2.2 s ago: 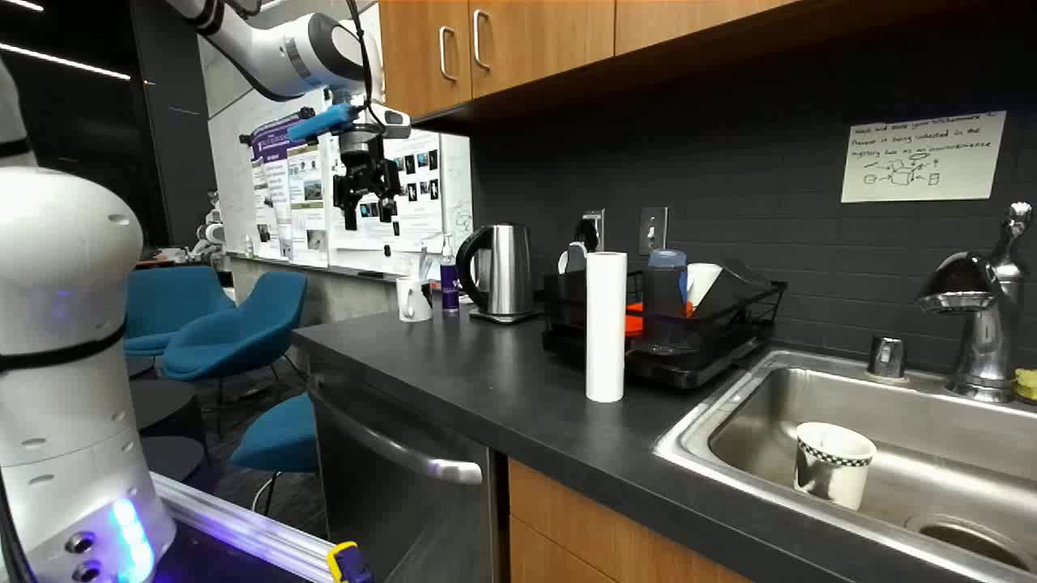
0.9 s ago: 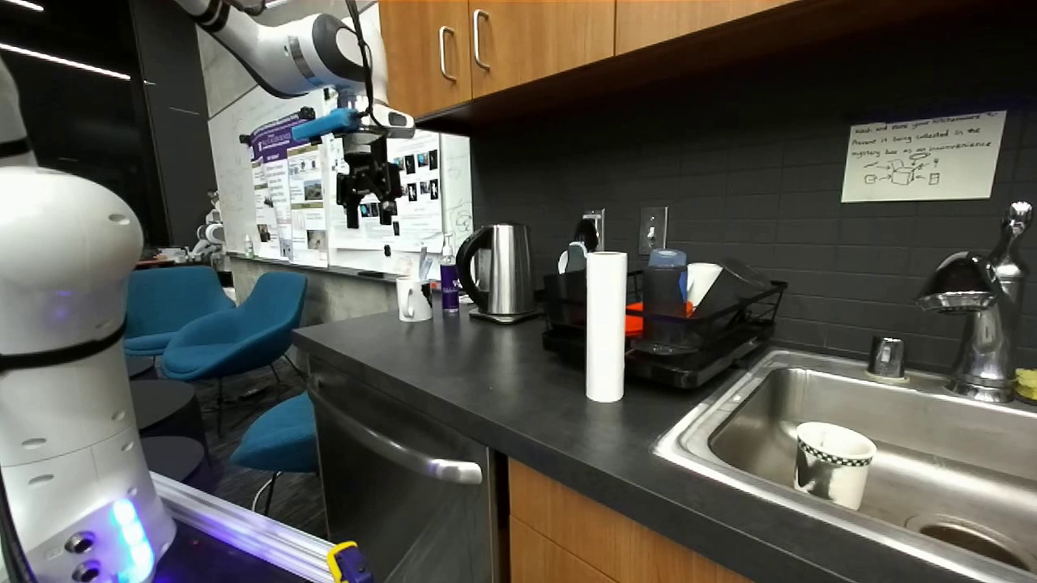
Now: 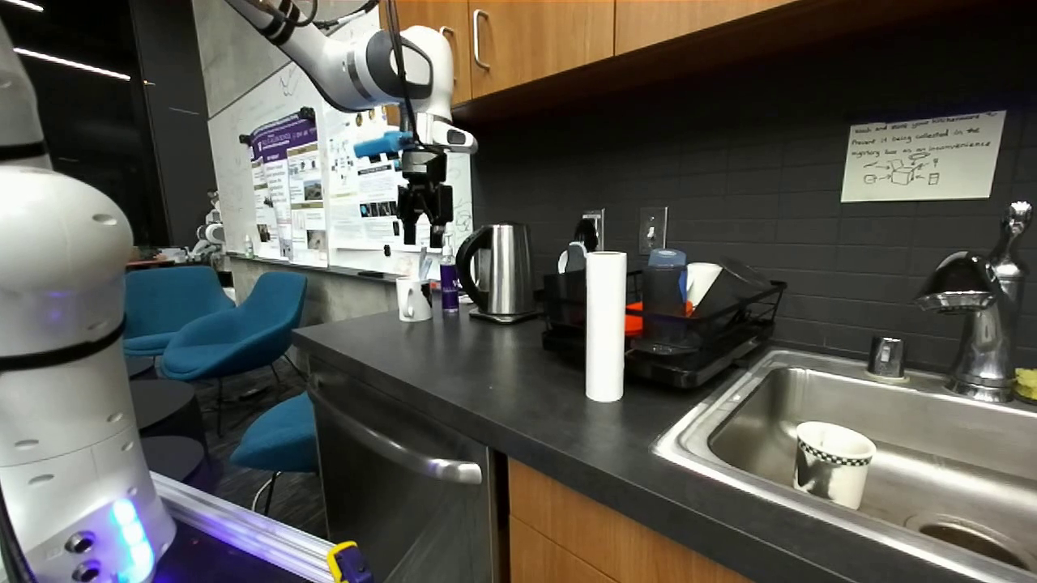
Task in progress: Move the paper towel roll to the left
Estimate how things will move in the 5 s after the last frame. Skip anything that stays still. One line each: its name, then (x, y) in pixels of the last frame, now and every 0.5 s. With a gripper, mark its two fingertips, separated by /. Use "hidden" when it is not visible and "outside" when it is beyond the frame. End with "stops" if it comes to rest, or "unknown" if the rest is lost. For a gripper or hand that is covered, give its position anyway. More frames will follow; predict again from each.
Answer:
gripper: (436, 250)/(411, 247) (486, 261)/(461, 255) (538, 246)/(510, 242) (566, 255)/(545, 250) (587, 256)/(584, 256) (603, 245)/(603, 245) (611, 246)/(611, 246) (610, 244)/(609, 244) (604, 238)/(604, 238) (595, 245)/(595, 245) (588, 252)/(587, 252)

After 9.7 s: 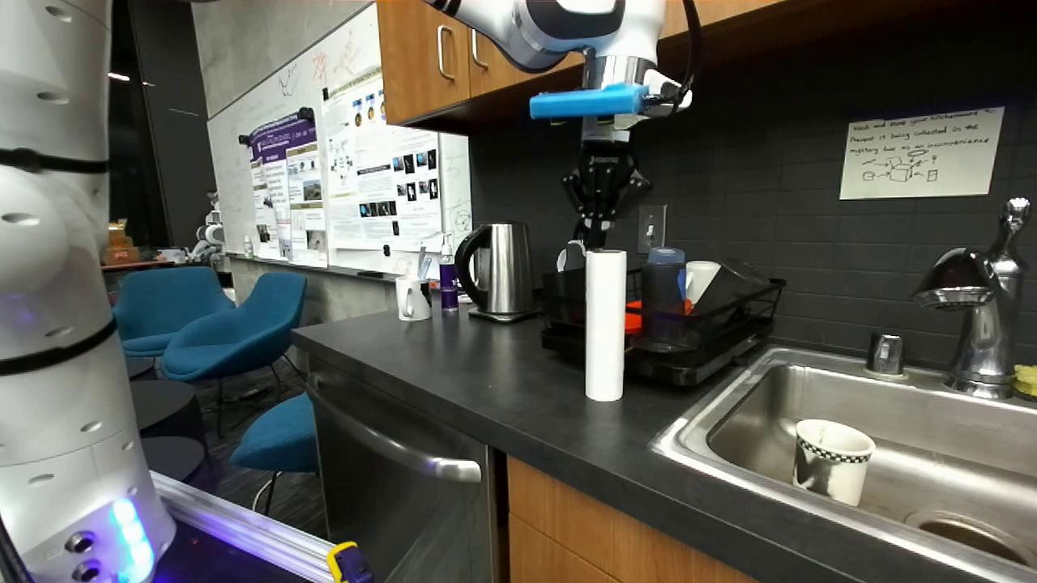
white paper towel roll: (604, 325) (604, 325) (604, 325) (606, 325) (607, 325) (607, 325) (606, 325) (606, 325) (605, 323) (603, 318) (591, 304)
gripper: (597, 249)/(596, 249) (599, 249)/(598, 249) (601, 253)/(600, 253) (602, 254)/(601, 254) (604, 254)/(603, 254) (605, 254)/(605, 254) (609, 255)/(609, 255) (609, 259)/(609, 259) (614, 264)/(604, 262) (614, 261)/(599, 259) (603, 242)/(587, 241)

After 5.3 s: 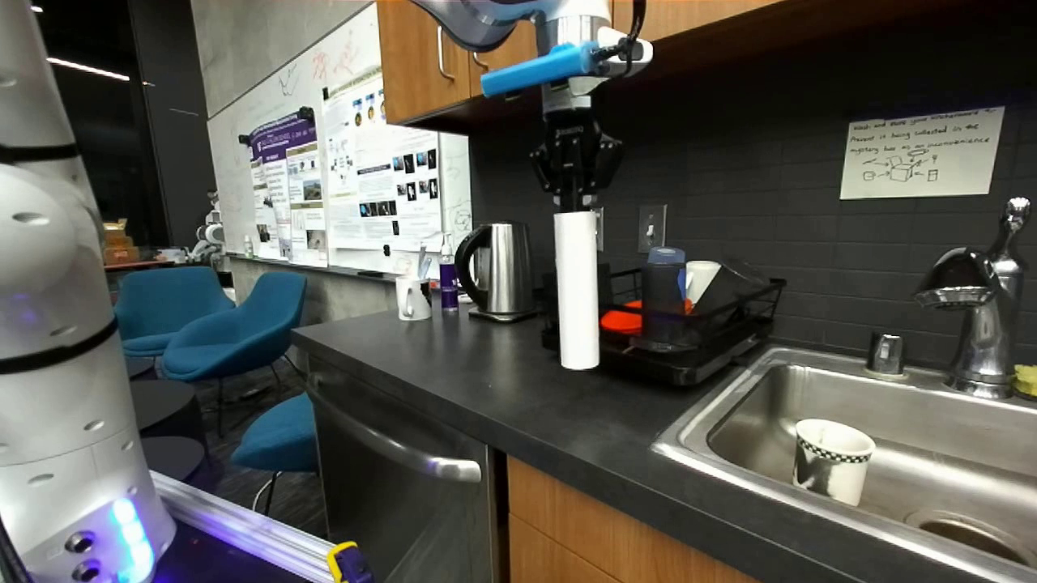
white paper towel roll: (577, 290) (526, 264) (468, 232) (418, 210) (388, 203) (387, 205) (393, 212) (397, 226) (401, 237) (406, 246) (411, 254)
gripper: (584, 227)/(568, 227) (530, 203)/(515, 204) (467, 175)/(454, 176) (409, 156)/(397, 158) (371, 157)/(360, 159) (380, 159)/(370, 161) (388, 170)/(378, 172) (390, 187)/(381, 188) (397, 195)/(389, 196) (401, 210)/(393, 210) (408, 221)/(401, 221)

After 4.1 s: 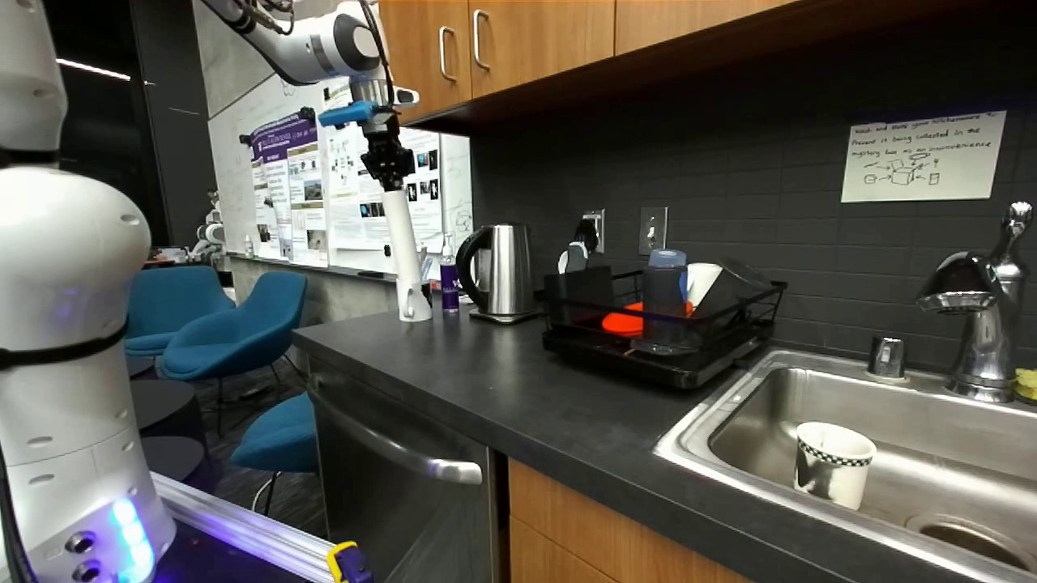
white paper towel roll: (402, 240) (407, 248) (412, 256) (417, 263) (418, 268) (419, 276) (423, 282) stops
gripper: (399, 199)/(391, 200) (402, 213)/(395, 213) (411, 224)/(404, 224) (416, 225)/(409, 225) (418, 231)/(411, 230) (419, 239)/(413, 238) (425, 246)/(420, 245) (425, 248)/(420, 248) (425, 248)/(423, 248) (428, 245)/(428, 245) (430, 231)/(429, 231)

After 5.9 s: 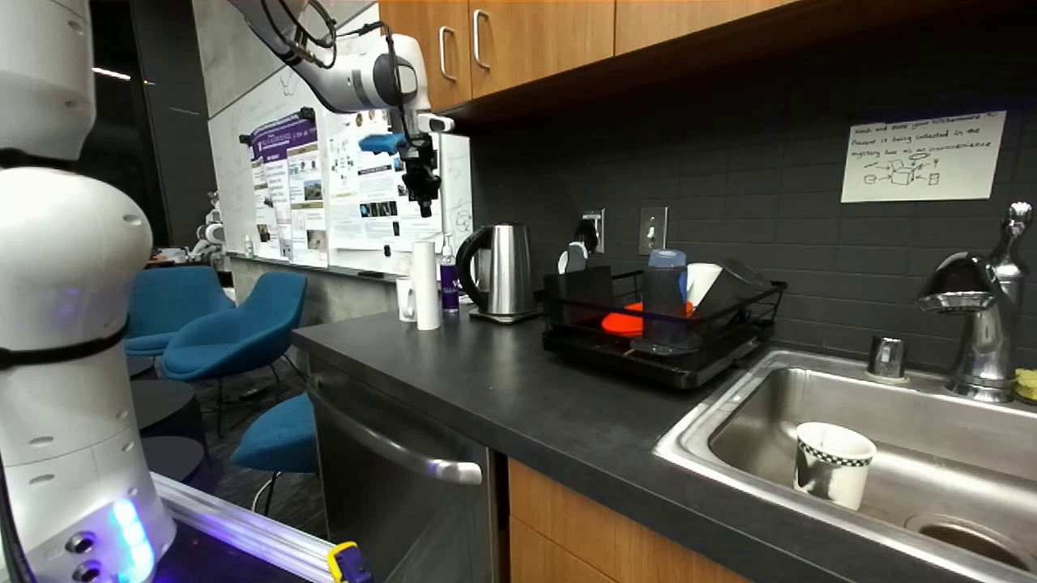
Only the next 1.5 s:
gripper: (427, 218)/(427, 218) (421, 218)/(419, 217) (422, 220)/(406, 218) (418, 217)/(386, 216)

